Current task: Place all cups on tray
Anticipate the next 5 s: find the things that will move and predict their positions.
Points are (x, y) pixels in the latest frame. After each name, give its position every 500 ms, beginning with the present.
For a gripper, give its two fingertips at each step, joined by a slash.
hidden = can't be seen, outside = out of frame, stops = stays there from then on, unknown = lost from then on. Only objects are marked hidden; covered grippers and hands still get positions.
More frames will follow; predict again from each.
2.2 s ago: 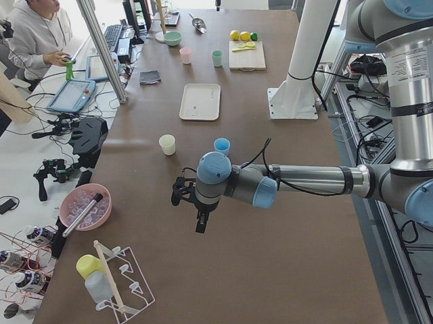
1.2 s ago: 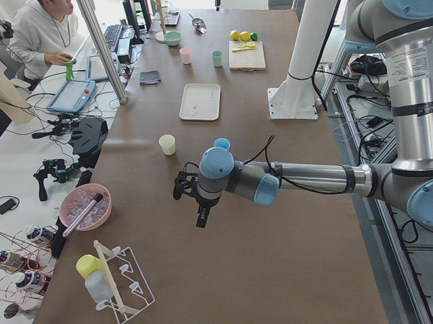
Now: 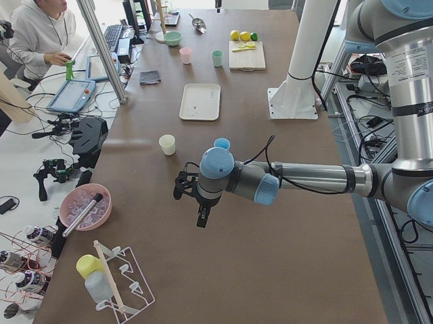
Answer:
blue cup: (222, 148) (222, 148) (222, 148) (222, 148) (222, 148) (222, 148) (222, 148) (222, 148) (222, 148) (222, 148) (216, 132)
green cup: (217, 58) (217, 58) (217, 58) (217, 58) (217, 58) (216, 59) (214, 63) (212, 66) (212, 72) (214, 79) hidden
robot's left gripper: (201, 222)/(206, 199) (200, 222)/(206, 199) (199, 221)/(205, 198) (198, 220)/(205, 198) (198, 220)/(204, 198) (196, 217)/(202, 195) (194, 194)/(197, 173) (208, 165)/(208, 147) (215, 158)/(216, 142) (217, 154)/(218, 145) (213, 135)/(213, 135)
robot's right gripper: (217, 14)/(215, 10) (217, 17)/(215, 13) (215, 27)/(214, 23) (215, 41)/(216, 37) (216, 51)/(217, 47) (218, 56)/(218, 52) (218, 57)/(218, 56) (212, 62)/(212, 62) (213, 73)/(213, 73) (215, 77)/(215, 77) (212, 80)/(212, 80)

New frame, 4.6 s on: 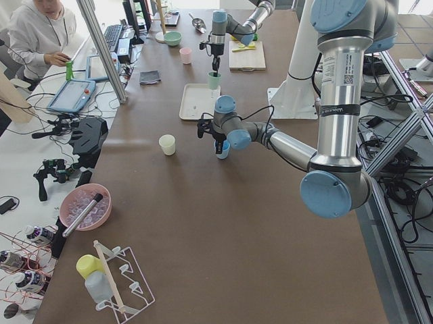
blue cup: (222, 148) (215, 129) (209, 111) (206, 103) stops
pink cup: (185, 55) (185, 55) (185, 55) (185, 55) (185, 55) (185, 55) (185, 55) (186, 60) (188, 67) (191, 77) (194, 82)
robot's left gripper: (218, 153)/(218, 145) (212, 131)/(212, 131) (206, 109)/(206, 109) (204, 104)/(204, 104) (201, 107)/(202, 98) (188, 109)/(189, 96) (180, 123)/(182, 109) (175, 145)/(179, 131) (166, 149)/(169, 136) (163, 154)/(165, 143) (166, 141)/(167, 139)
robot's right gripper: (214, 78)/(215, 78) (212, 80)/(212, 80) (209, 79)/(211, 76) (199, 61)/(203, 57) (191, 51)/(193, 46) (186, 51)/(189, 45) (185, 53)/(187, 48) (187, 56)/(188, 55) (188, 65)/(188, 65) (192, 74)/(192, 74) (195, 81)/(195, 81)

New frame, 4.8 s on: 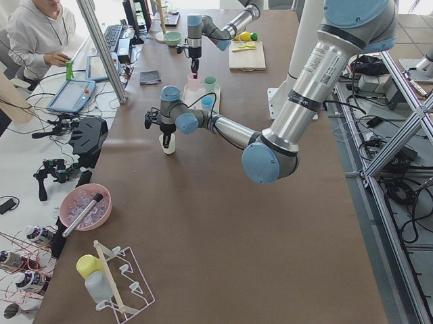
cream cup: (168, 143) (177, 127) (187, 111) (192, 103) stops
robot's left gripper: (166, 148)/(167, 144) (167, 122)/(167, 122) (183, 107)/(183, 107) (193, 106)/(193, 105) (186, 113)/(188, 102) (174, 145)/(181, 132) (170, 185)/(180, 168) (178, 205)/(186, 186) (183, 211)/(187, 188) (181, 217)/(185, 194) (177, 219)/(182, 196)
robot's right gripper: (195, 79)/(195, 79) (194, 81)/(194, 80) (187, 71)/(190, 66) (187, 65)/(190, 60) (185, 52)/(187, 48) (188, 33)/(188, 28) (195, 21)/(194, 16) (197, 18)/(197, 13) (198, 19)/(197, 14) (199, 19)/(198, 13) (203, 14)/(202, 9)

